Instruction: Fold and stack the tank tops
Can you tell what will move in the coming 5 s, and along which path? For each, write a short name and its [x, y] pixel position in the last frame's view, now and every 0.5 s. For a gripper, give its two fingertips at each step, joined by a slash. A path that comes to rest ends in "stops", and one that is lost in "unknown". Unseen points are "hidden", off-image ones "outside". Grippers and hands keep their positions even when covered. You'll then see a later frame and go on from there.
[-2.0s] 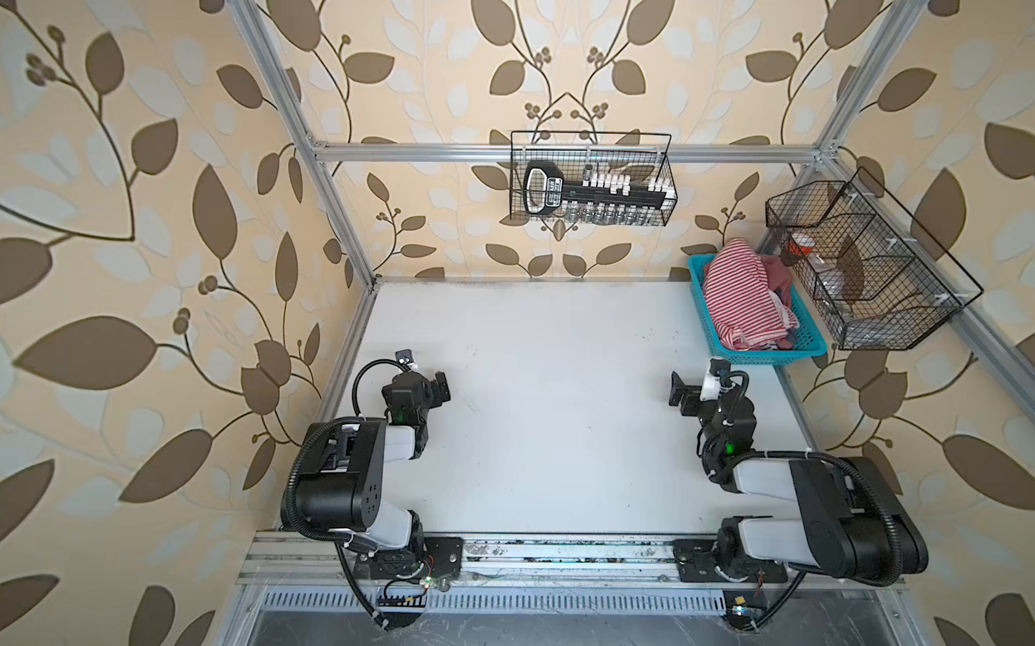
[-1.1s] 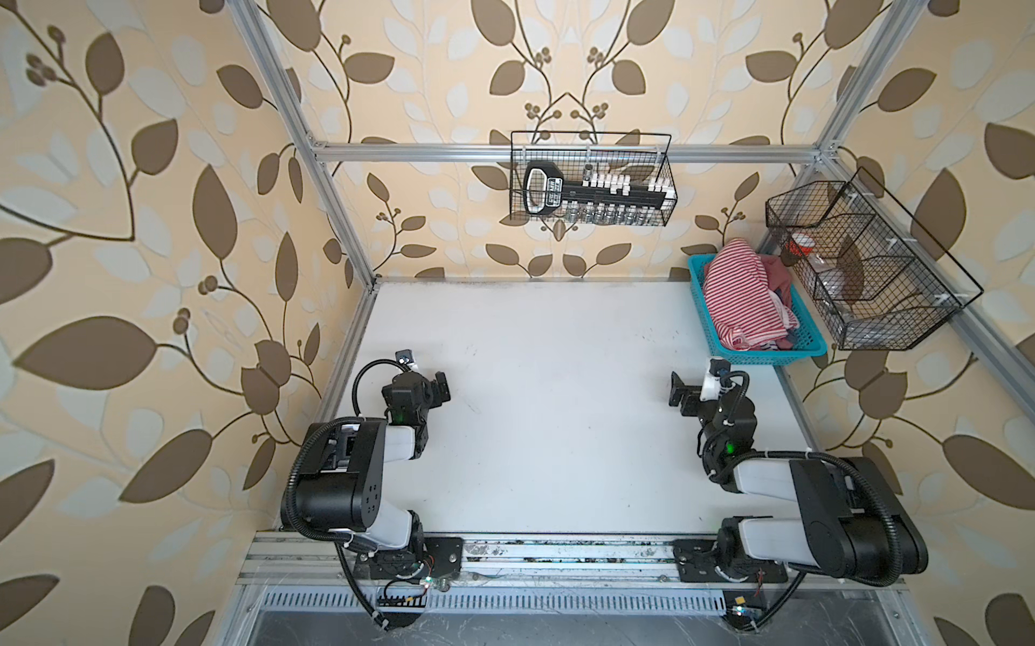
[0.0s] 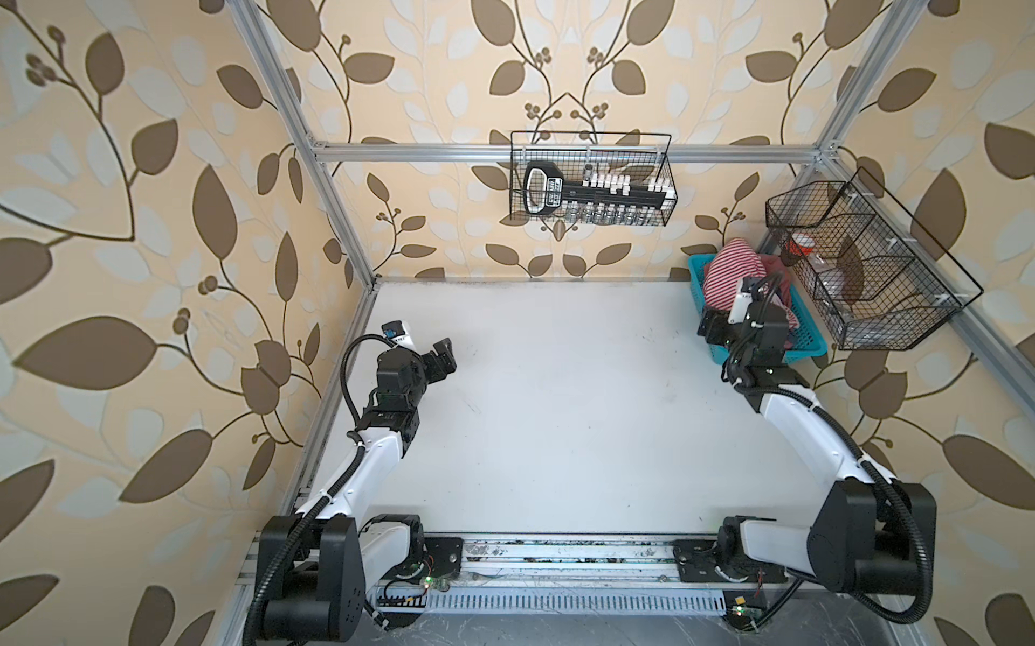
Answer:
red and white striped tank top: [742, 299] [742, 299] [742, 299] [742, 299] [739, 299] [698, 294] [609, 332] [581, 374] [571, 375] stops
robot's left gripper: [416, 352]/[448, 341] [457, 367]/[487, 357] [456, 372]/[486, 362] [456, 371]/[486, 361] [457, 368]/[485, 359] [455, 367]/[484, 359] [450, 369]/[479, 361] [449, 368]/[479, 360] [479, 384]/[507, 377] [507, 412]/[535, 407] [507, 409]/[535, 404]
robot's right gripper: [705, 307]/[741, 311] [722, 321]/[754, 329] [724, 331]/[745, 338] [730, 334]/[730, 334] [757, 263]/[758, 263] [733, 220]/[733, 220] [650, 223]/[650, 223] [548, 354]/[554, 353] [584, 356]/[597, 353] [619, 405]/[633, 406] [616, 404]/[627, 405]

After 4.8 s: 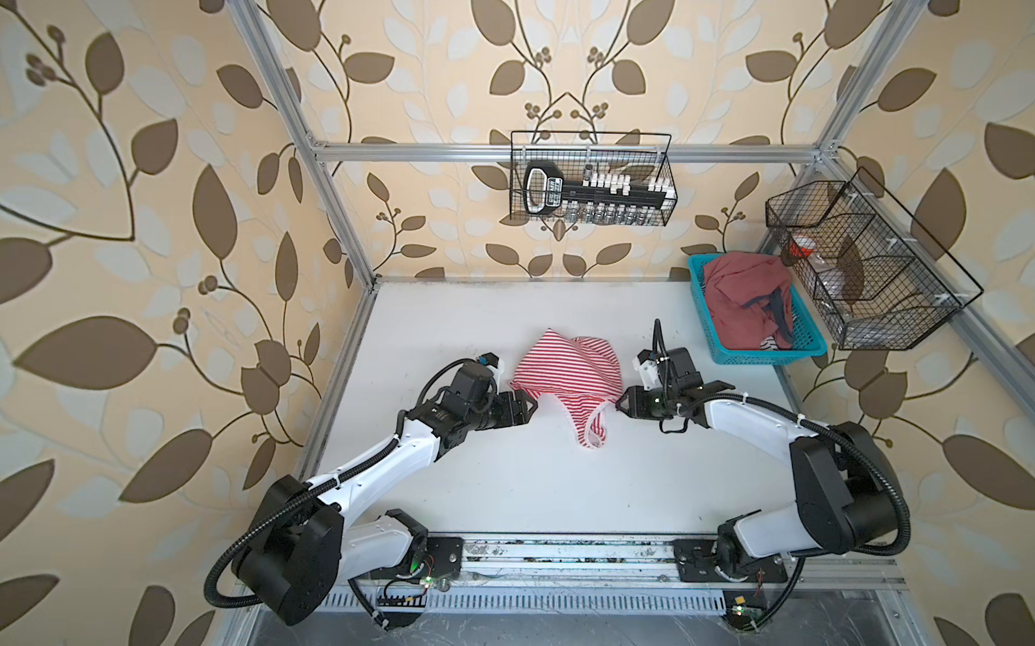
red and white striped tank top: [571, 375] [571, 375] [576, 373] [587, 371] [600, 371] [603, 371] [608, 371] [613, 370] [616, 369] [618, 367] [608, 351]
robot's left gripper: [508, 409]/[535, 404] [507, 409]/[535, 404] [508, 410]/[536, 405] [515, 413]/[541, 409] [545, 417]/[565, 415] [564, 407]/[575, 402] [574, 397]/[584, 389] [570, 396]/[578, 388] [577, 389]/[580, 386] [553, 372]/[553, 371] [512, 275]/[512, 275]
robot's right gripper: [617, 405]/[629, 406] [613, 395]/[619, 396] [618, 372]/[618, 372] [633, 313]/[633, 313] [636, 310]/[636, 310] [644, 307]/[644, 307] [645, 309]/[646, 309] [649, 307]/[650, 307] [651, 309]/[651, 309] [664, 310]/[664, 310] [687, 265]/[688, 265]

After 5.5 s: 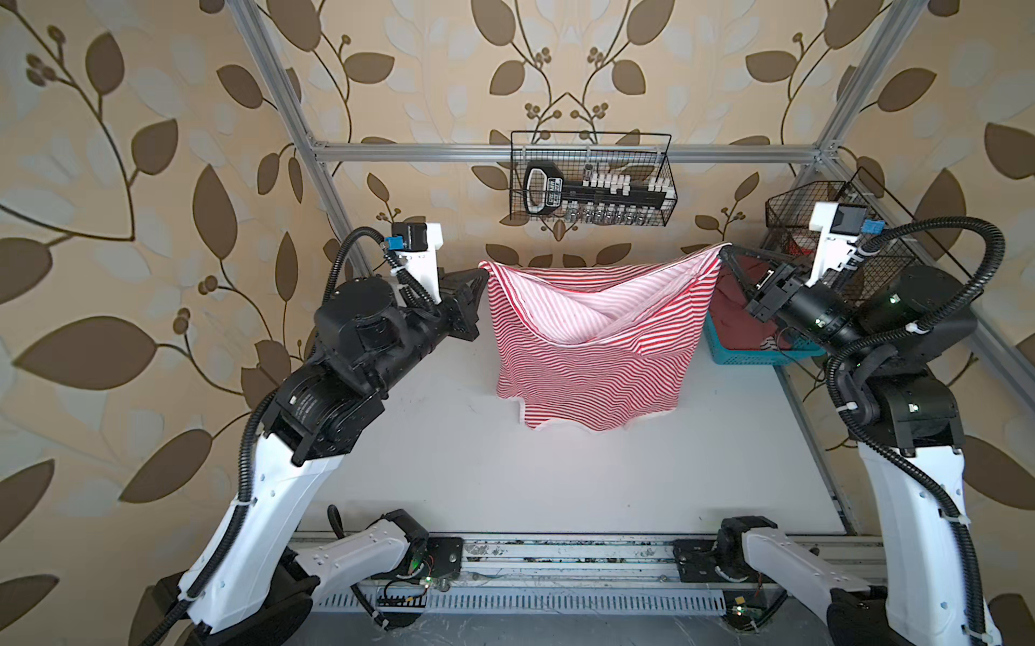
red and white striped tank top: [598, 336] [588, 377] [574, 418] [562, 429] [560, 409] [560, 407] [560, 407] [557, 407] [548, 410] [548, 390] [550, 384]
robot's left gripper: [486, 272]/[487, 272] [440, 296]/[441, 296] [499, 293]/[499, 293] [504, 314]/[504, 314] [512, 297]/[520, 292] [500, 287]/[512, 280] [513, 383]/[515, 382] [514, 390]/[514, 390] [501, 369]/[502, 368] [517, 335]/[518, 334] [532, 315]/[547, 311]
robot's right gripper: [724, 247]/[724, 247] [757, 282]/[758, 281] [673, 295]/[673, 295] [627, 336]/[627, 336] [632, 307]/[636, 314] [635, 318]/[638, 321] [616, 368]/[620, 369] [624, 383]/[624, 383] [621, 418]/[621, 418] [579, 457]/[579, 457] [563, 434]/[563, 434]

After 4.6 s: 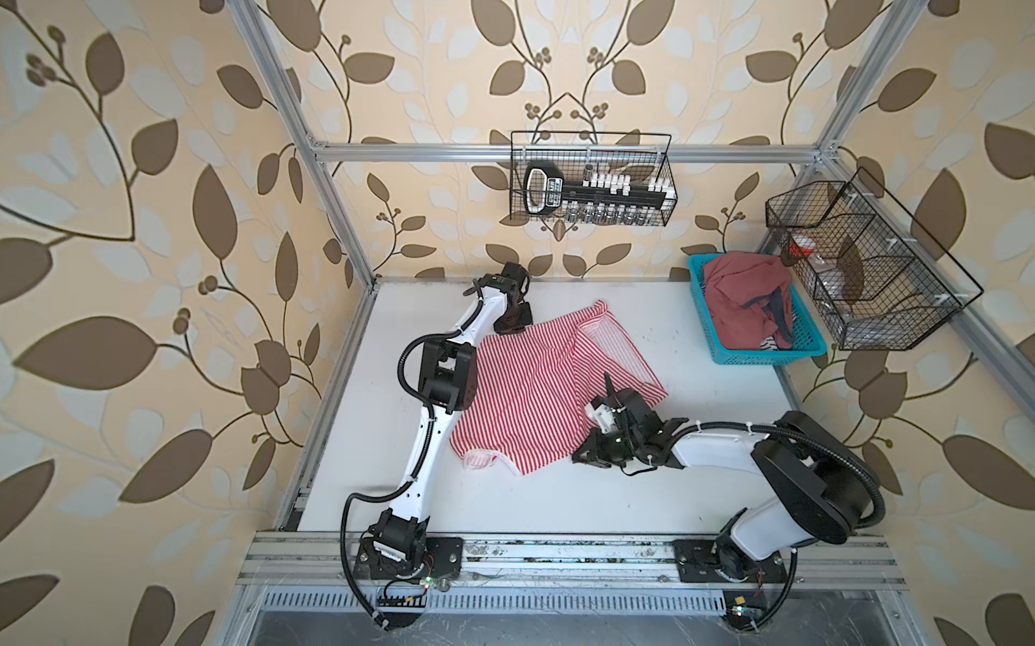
red and white striped tank top: [548, 388] [550, 384] [551, 380] [551, 380] [551, 380] [552, 379] [555, 378] [561, 377] stops
robot's left gripper: [522, 331]/[523, 331] [528, 310]/[545, 306] [467, 367]/[488, 362] [458, 423]/[479, 417] [473, 402]/[493, 397] [476, 401]/[497, 398] [478, 397]/[498, 395] [478, 388]/[498, 386] [480, 383]/[499, 381] [477, 367]/[502, 362] [450, 409]/[473, 396]
robot's right gripper: [573, 458]/[573, 458] [570, 414]/[571, 414] [642, 371]/[650, 374] [645, 387]/[656, 389] [644, 383]/[655, 385] [650, 387]/[650, 387] [652, 391]/[653, 391] [672, 405]/[672, 406] [682, 426]/[686, 427] [641, 415]/[653, 416] [603, 412]/[614, 412]

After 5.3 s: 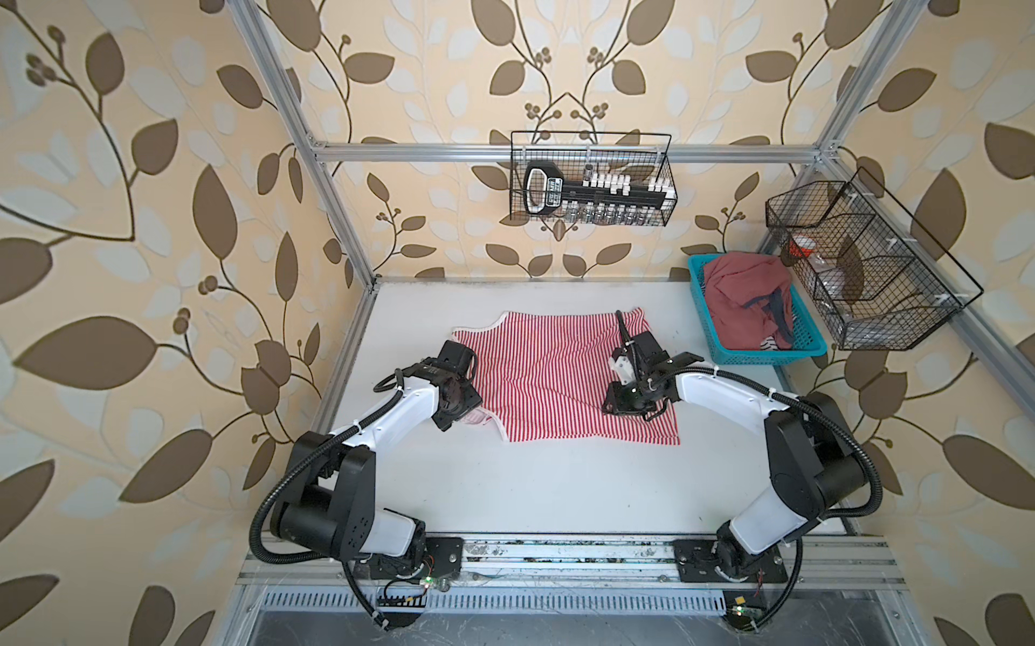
robot's left gripper: [450, 417]/[471, 402] [461, 410]/[470, 403] [477, 374]/[482, 373] [493, 397]/[516, 400] [464, 379]/[487, 377] [465, 409]/[490, 406] [458, 412]/[474, 409] [458, 416]/[459, 416] [434, 419]/[439, 417] [422, 422]/[436, 415] [442, 383]/[457, 377]
robot's right gripper: [603, 410]/[615, 410] [607, 411]/[618, 411] [606, 410]/[617, 410] [608, 411]/[618, 412] [609, 413]/[619, 413] [611, 405]/[621, 405] [613, 407]/[622, 408] [617, 409]/[625, 410] [618, 411]/[624, 412] [622, 415]/[628, 417] [620, 383]/[628, 384]

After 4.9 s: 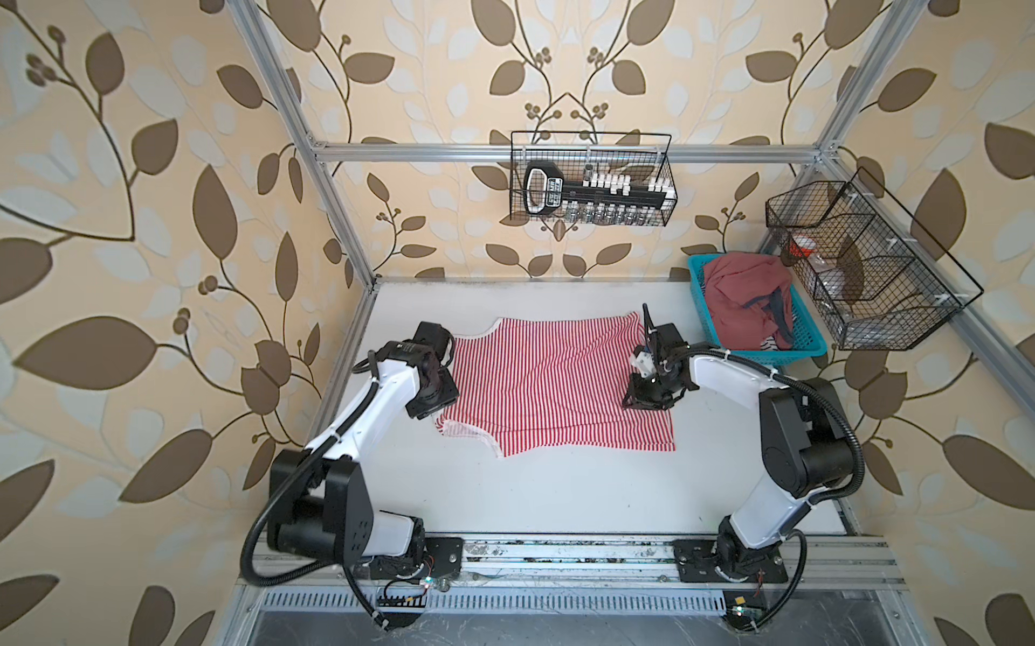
robot's left gripper: [430, 410]/[445, 402] [467, 359]/[479, 353] [478, 339]/[489, 334] [477, 342]/[489, 335] [475, 351]/[487, 343] stops
robot's right gripper: [623, 404]/[630, 406] [622, 372]/[628, 374] [625, 371]/[630, 373] [637, 344]/[647, 348] [640, 351]/[650, 356] [636, 354]/[642, 357] [640, 348]/[647, 352] [637, 345]/[644, 349] [638, 347]/[639, 347] [653, 350]/[653, 350] [653, 351]/[660, 356]

